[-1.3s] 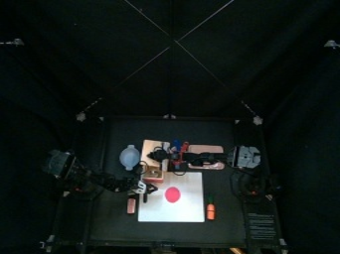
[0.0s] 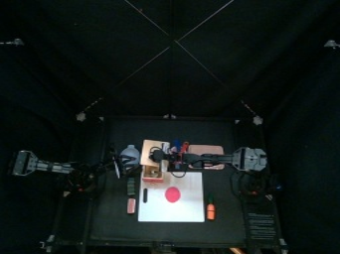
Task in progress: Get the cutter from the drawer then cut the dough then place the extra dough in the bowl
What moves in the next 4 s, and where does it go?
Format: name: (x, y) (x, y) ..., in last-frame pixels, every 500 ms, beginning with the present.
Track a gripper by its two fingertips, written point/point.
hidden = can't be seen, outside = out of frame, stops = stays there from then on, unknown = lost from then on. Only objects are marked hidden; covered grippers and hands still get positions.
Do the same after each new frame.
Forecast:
small metal dough cutter: (155, 173) hidden hidden hidden hidden hidden hidden hidden (179, 186)
left gripper: (134, 157)/(134, 160) (135, 155)/(136, 161) (135, 153)/(138, 163) (134, 153)/(137, 163) (133, 153)/(136, 163) (133, 153)/(135, 163) (132, 153)/(134, 163) stops
right gripper: (149, 159)/(149, 156) (151, 166)/(151, 162) (152, 173)/(152, 168) (153, 174)/(153, 169) (153, 174)/(153, 170) (153, 174)/(153, 171) (153, 173)/(153, 171) (161, 174)/(161, 172) (178, 185)/(178, 183)

